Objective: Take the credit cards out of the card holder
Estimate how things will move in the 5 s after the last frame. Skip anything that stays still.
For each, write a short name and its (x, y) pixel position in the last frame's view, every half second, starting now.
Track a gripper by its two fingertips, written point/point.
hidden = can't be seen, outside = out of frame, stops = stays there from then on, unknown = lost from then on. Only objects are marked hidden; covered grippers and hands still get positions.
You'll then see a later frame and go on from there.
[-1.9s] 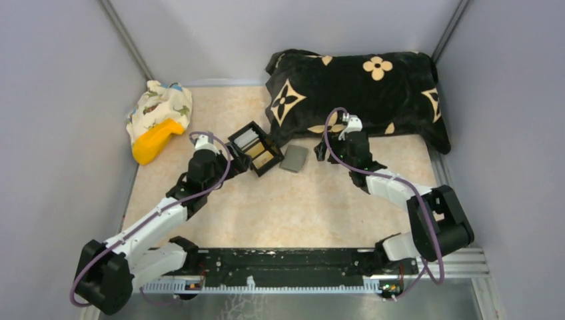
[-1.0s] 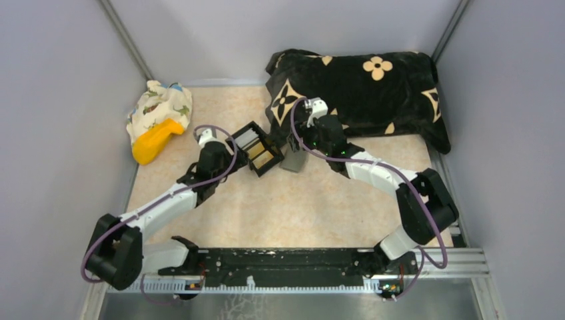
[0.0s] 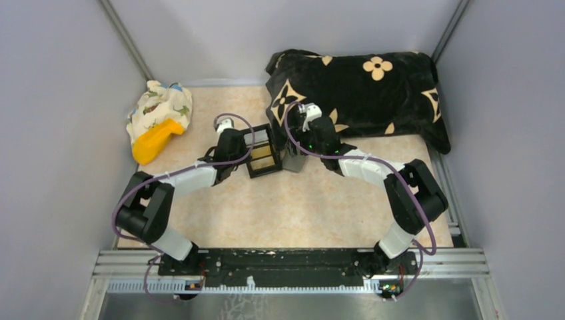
grey card holder: (294, 158) (293, 158) (293, 158) (294, 160) (296, 163) hidden (305, 173) (302, 175) (298, 177) (296, 181) (292, 184)
robot's left gripper: (245, 153)/(248, 152) (231, 156)/(236, 154) (224, 160)/(244, 150) (229, 161)/(248, 151) (233, 160)/(253, 151) (236, 160)/(255, 152) (236, 160)/(255, 152) (235, 159)/(254, 151) (236, 157)/(256, 150) (237, 153)/(256, 147) (239, 153)/(259, 147)
robot's right gripper: (286, 146)/(303, 140) (294, 151)/(311, 147) (299, 151)/(319, 150) (296, 156)/(297, 156) (309, 147)/(310, 147) (312, 153)/(312, 153) (283, 173)/(294, 165) (308, 155)/(316, 153) (300, 172)/(300, 172) (292, 182)/(292, 182) (303, 195)/(303, 195)

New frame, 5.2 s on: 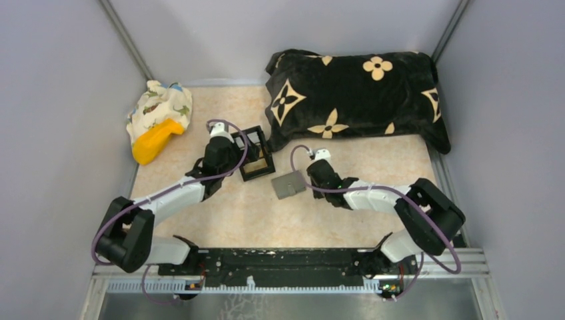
grey card holder: (289, 185) (289, 185) (289, 186) (291, 191) (295, 198) (297, 199) (298, 199) (299, 200) (300, 200) (303, 199) (306, 187)
robot's left gripper: (239, 153)/(259, 147) (243, 153)/(262, 149) (243, 151)/(263, 148) (242, 154)/(262, 152) (243, 154)/(263, 152) (268, 166)/(287, 170) (288, 186)/(307, 190) (295, 184)/(309, 187) (301, 185)/(301, 185) (303, 192)/(303, 192) (309, 176)/(309, 176)
robot's right gripper: (317, 187)/(317, 187) (321, 163)/(324, 162) (284, 172)/(295, 169) (279, 177)/(280, 177) (282, 196)/(282, 196) (308, 188)/(308, 188) (310, 190)/(310, 190) (321, 180)/(321, 180) (325, 179)/(325, 179) stops

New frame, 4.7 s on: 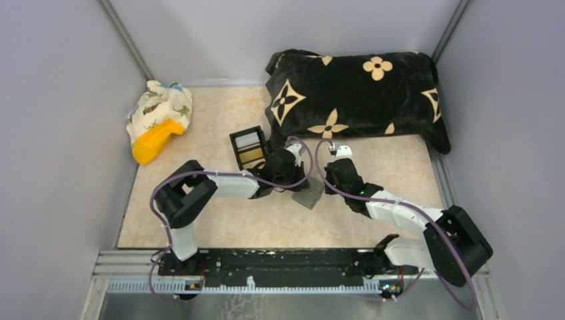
grey card holder: (308, 193) (305, 182) (303, 181) (304, 180) (304, 179) (304, 179) (305, 179) (305, 179) stops
robot's left gripper: (308, 184)/(308, 184) (302, 174)/(310, 174) (289, 182)/(294, 183) stops
robot's right gripper: (326, 180)/(326, 180) (326, 176)/(327, 176) (313, 172)/(318, 171) (303, 178)/(310, 176) (303, 176)/(310, 173) (302, 178)/(310, 174) (306, 176)/(307, 175) (307, 176)/(307, 176) (307, 177)/(308, 177) (308, 179)/(308, 179) (313, 170)/(323, 171)

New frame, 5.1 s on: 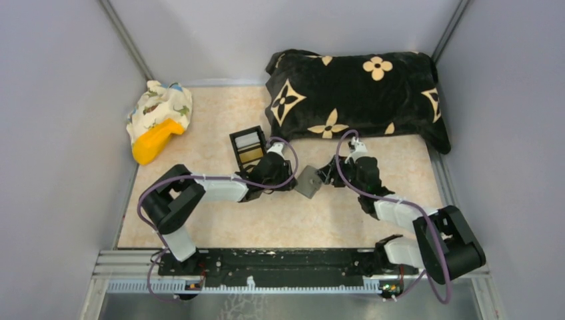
robot's left gripper: (289, 181)/(296, 182) (286, 179)/(296, 180) (292, 182)/(292, 182) (295, 182)/(298, 182) (298, 185)/(305, 186) (289, 187)/(295, 189) (291, 173)/(298, 174) (290, 174)/(295, 174) (273, 192)/(280, 193) (275, 190)/(284, 190) (292, 162)/(302, 162)
robot's right gripper: (317, 171)/(327, 171) (322, 178)/(324, 178) (318, 176)/(319, 177) (311, 176)/(312, 176) (303, 177)/(305, 177) (300, 182)/(302, 182) (297, 182)/(298, 182) (295, 184)/(296, 184) (298, 180)/(299, 180) (300, 178)/(301, 178) (302, 176)/(303, 177)

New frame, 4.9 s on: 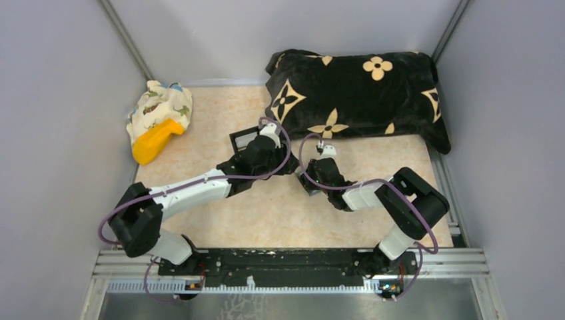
grey card holder: (310, 179) (308, 181) (311, 185) (321, 178) (322, 178) (320, 178) (319, 178) (316, 181) stops
robot's left gripper: (290, 162)/(299, 163) (299, 177)/(308, 177) (298, 182)/(306, 181) (289, 193)/(297, 192) (300, 166)/(310, 164) (300, 177)/(309, 173) (306, 156)/(314, 153) (307, 173)/(316, 170) (303, 180)/(312, 177) stops
robot's right gripper: (302, 177)/(303, 177) (303, 176)/(304, 177) (307, 178)/(308, 178) (317, 174)/(318, 175) (314, 173)/(315, 174) (312, 175)/(313, 175) (312, 175)/(313, 175) (312, 175)/(314, 175) (314, 177)/(315, 177) (327, 176)/(329, 176) (327, 179)/(338, 181)

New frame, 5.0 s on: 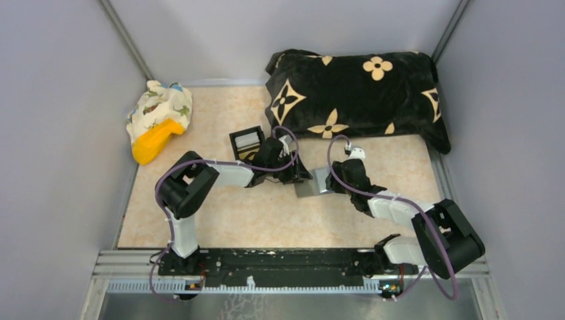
grey card holder: (315, 182) (313, 181) (311, 180) (309, 180) (306, 180) stops
robot's left gripper: (302, 180)/(311, 177) (301, 178)/(310, 175) (301, 178)/(310, 175) (302, 177)/(310, 175) (303, 180)/(311, 178) (300, 175)/(308, 174) (296, 179)/(304, 178) (293, 174)/(301, 173) (291, 172)/(299, 171) (297, 185)/(304, 183) (298, 184)/(305, 182)
robot's right gripper: (327, 180)/(338, 181) (331, 180)/(331, 180) (327, 181)/(330, 182) (322, 182)/(325, 182) (318, 180)/(321, 180) (315, 180)/(318, 179) (312, 179)/(314, 179) (297, 177)/(299, 177) (295, 182)/(298, 182) (304, 182)/(306, 181) (305, 174)/(307, 173)

